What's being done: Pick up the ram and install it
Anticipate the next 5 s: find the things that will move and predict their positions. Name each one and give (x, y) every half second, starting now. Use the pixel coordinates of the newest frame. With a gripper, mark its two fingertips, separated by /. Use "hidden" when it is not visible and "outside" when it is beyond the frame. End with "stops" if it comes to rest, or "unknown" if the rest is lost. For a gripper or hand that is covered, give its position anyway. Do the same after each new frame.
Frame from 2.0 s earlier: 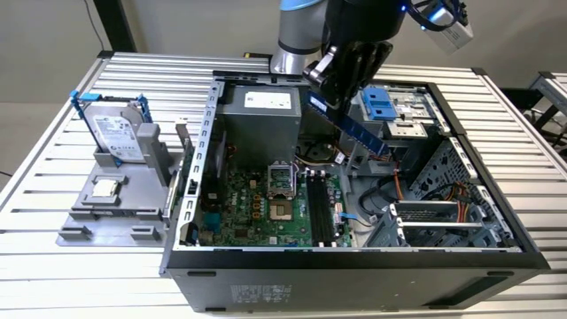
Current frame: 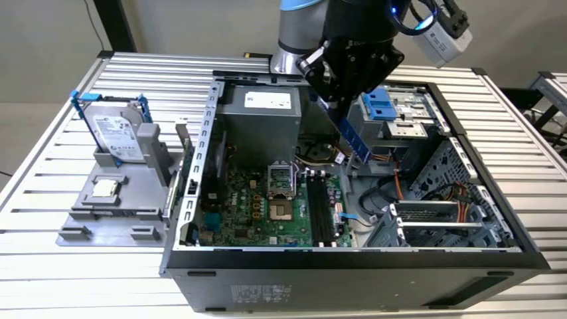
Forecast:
RAM stick: (343, 126) (342, 126) (342, 127) (341, 127) (341, 128) (346, 129) (350, 131) (353, 133) (352, 135) (351, 138) (350, 140)
gripper: (336, 118)/(336, 118) (336, 118)/(336, 118) (337, 118)/(337, 118) (337, 118)/(337, 118) (337, 118)/(337, 118) (342, 119)/(342, 119) (347, 121)/(347, 121) (349, 124)/(349, 124) (349, 126)/(349, 126) (348, 128)/(348, 128) (347, 131)/(347, 131)

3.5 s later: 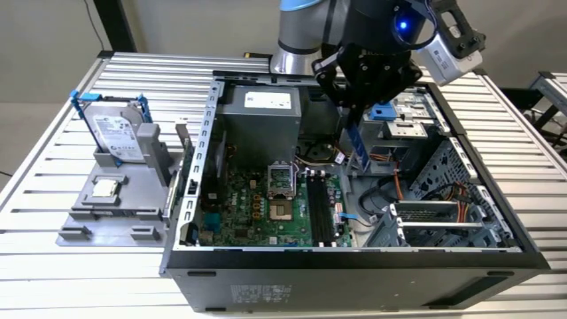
RAM stick: (353, 133) (352, 135) (351, 138) (350, 140) (349, 143) (348, 146) (346, 150) (345, 154) (344, 158) (342, 162) (341, 166)
gripper: (349, 124)/(349, 124) (349, 126)/(349, 126) (348, 128)/(348, 128) (347, 131)/(347, 131) (346, 134)/(346, 134) (346, 136)/(346, 136) (345, 139)/(345, 139) (344, 142)/(344, 142) (342, 147)/(342, 147) (341, 151)/(341, 151) (340, 155)/(340, 155)

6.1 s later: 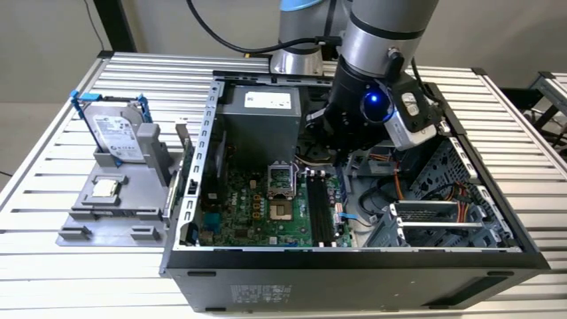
RAM stick: (339, 174) (339, 175) (338, 178) (337, 182) (336, 185) (335, 189) (334, 192) (333, 195) (332, 199) (331, 202) (331, 204)
gripper: (337, 162)/(337, 162) (337, 162)/(337, 162) (336, 166)/(336, 166) (335, 169)/(335, 169) (334, 173)/(334, 173) (333, 176)/(333, 176) (332, 180)/(332, 180) (331, 183)/(331, 183) (331, 187)/(331, 187) (330, 190)/(330, 190) (329, 192)/(329, 192)

